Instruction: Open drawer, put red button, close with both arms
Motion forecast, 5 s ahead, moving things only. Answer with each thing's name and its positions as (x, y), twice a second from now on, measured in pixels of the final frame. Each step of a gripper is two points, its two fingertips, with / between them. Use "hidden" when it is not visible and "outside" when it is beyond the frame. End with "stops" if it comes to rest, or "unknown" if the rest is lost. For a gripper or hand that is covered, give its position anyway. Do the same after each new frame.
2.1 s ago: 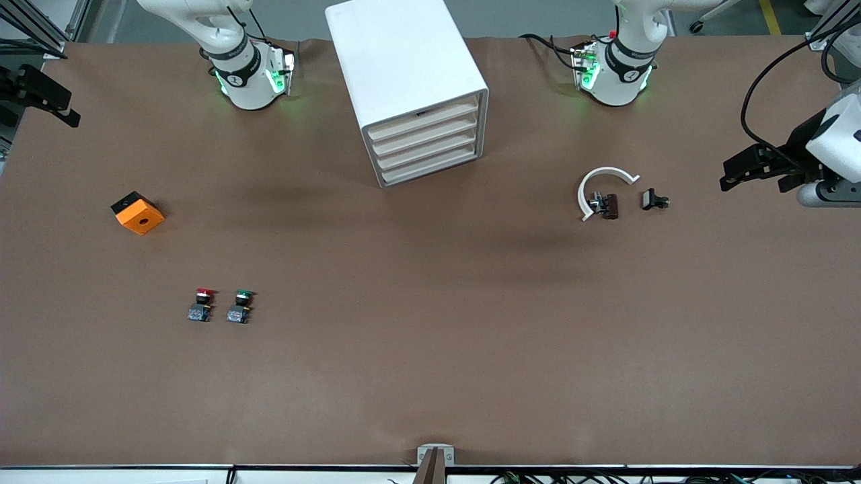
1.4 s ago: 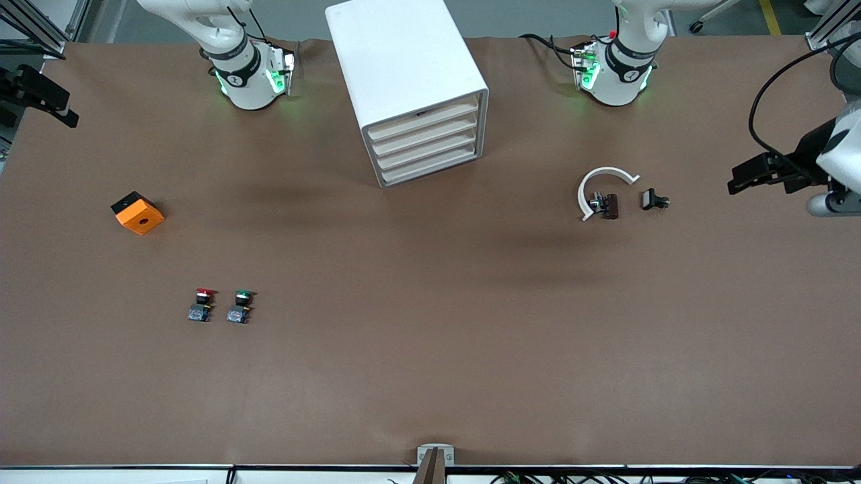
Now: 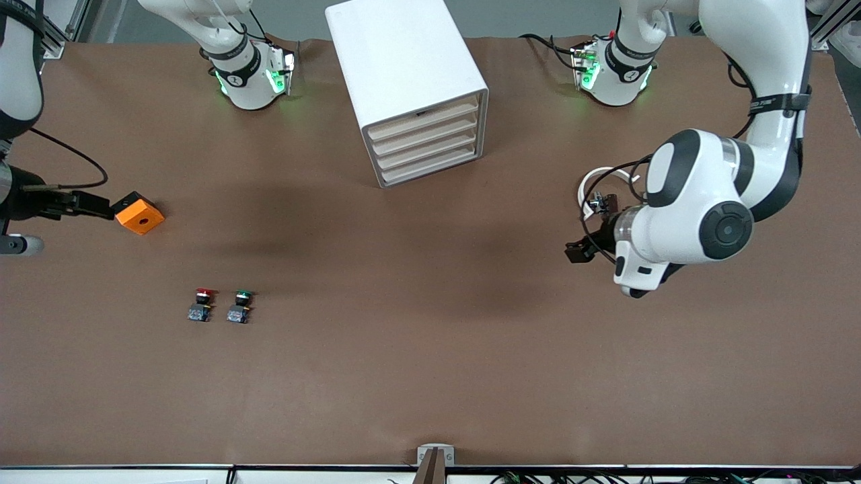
red push button: (200, 305) (200, 305) (200, 305) (200, 305) (200, 305) (200, 305) (199, 305) (195, 303) (193, 299) (251, 259) (326, 226)
white cabinet drawer: (412, 101) (412, 101) (412, 101) (412, 101) (412, 101) (412, 101) (412, 101) (412, 101) (412, 102) (419, 117) (425, 132)
robot's left gripper: (571, 247)/(604, 224) (525, 231)/(551, 197) (504, 214)/(521, 178) (490, 196)/(502, 162) (479, 181)/(487, 153) (467, 158)/(472, 140) (460, 144)/(464, 128) (455, 128)/(458, 116) (456, 121)/(457, 118) (469, 142)/(470, 139) (473, 150)/(474, 147)
robot's right gripper: (62, 215)/(111, 214) (114, 261)/(157, 266) (144, 301)/(182, 308) (165, 315)/(199, 323) (171, 312)/(204, 321) (177, 309)/(210, 317) (182, 307)/(212, 315) (195, 309)/(209, 312) (185, 304)/(200, 308) (264, 254)/(278, 264) (311, 230)/(323, 241)

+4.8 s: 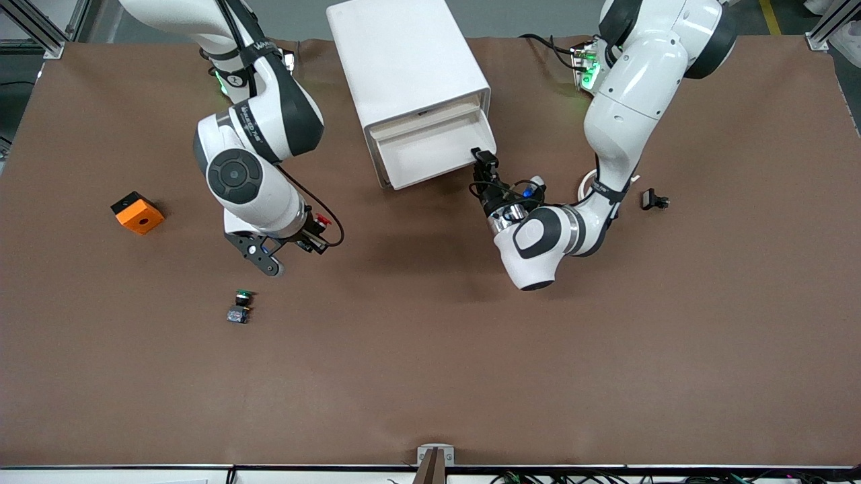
red push button: (313, 231) (346, 216) (383, 192) (414, 172) (428, 165) (435, 164) (440, 163) (444, 160) stops
robot's left gripper: (473, 150)/(474, 147) (473, 151)/(474, 148) (479, 160)/(480, 156) (481, 168)/(484, 155) (491, 196)/(502, 169) (512, 216)/(535, 185) (516, 239)/(547, 213) (504, 254)/(537, 230) (480, 257)/(515, 236) (463, 251)/(498, 235) (459, 246)/(494, 231)
robot's right gripper: (306, 232)/(319, 243) (340, 216)/(352, 228) (378, 191)/(388, 204) (405, 169)/(415, 182) (420, 160)/(430, 173) (425, 161)/(434, 173) (429, 159)/(438, 172) (435, 153)/(445, 166) (434, 142)/(457, 171) (409, 163)/(438, 190) (318, 182)/(358, 202)

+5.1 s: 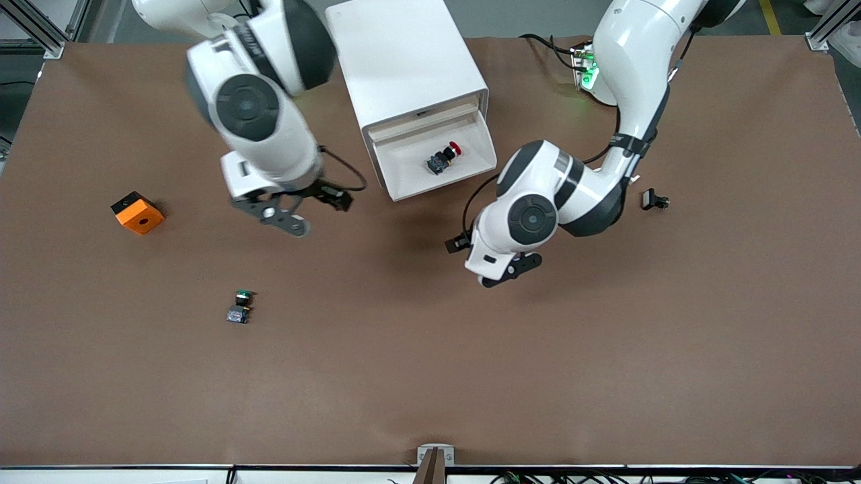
white cabinet drawer: (428, 141) (428, 141) (427, 139) (423, 130) (416, 112) (412, 102) stops
robot's left gripper: (456, 242)/(491, 227) (437, 215)/(473, 204) (429, 201)/(465, 192) (420, 190)/(456, 182) (405, 165)/(440, 161) (401, 156)/(435, 153) (403, 163)/(438, 160) (447, 218)/(483, 206) (500, 255)/(534, 235) (530, 266)/(565, 248) (589, 251)/(632, 242)
robot's right gripper: (296, 185)/(337, 205) (195, 195)/(243, 206) (116, 202)/(167, 202) (72, 200)/(125, 199) (46, 194)/(103, 193) (16, 173)/(75, 174) outside/(59, 158) (1, 144)/(63, 144) stops

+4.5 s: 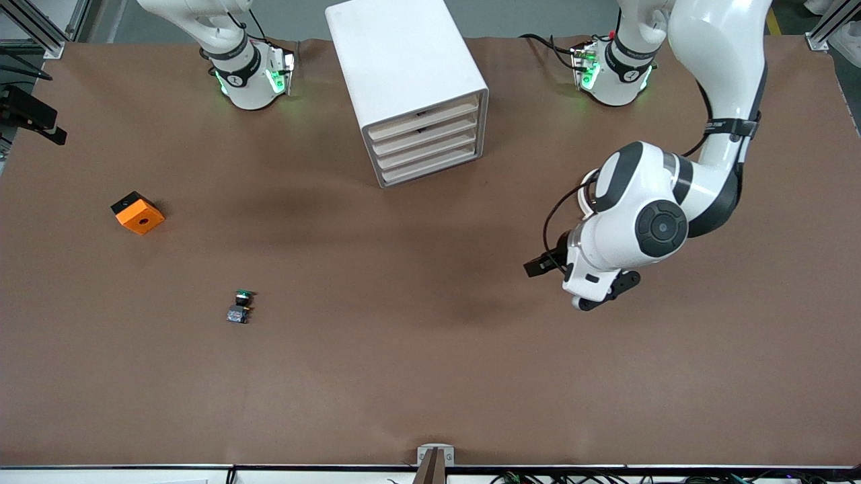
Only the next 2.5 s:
robot's left gripper: (532, 266)/(568, 248) (592, 250)/(635, 241) (646, 225)/(693, 221) (676, 201)/(724, 201) (704, 180)/(756, 179) (727, 159)/(783, 158)

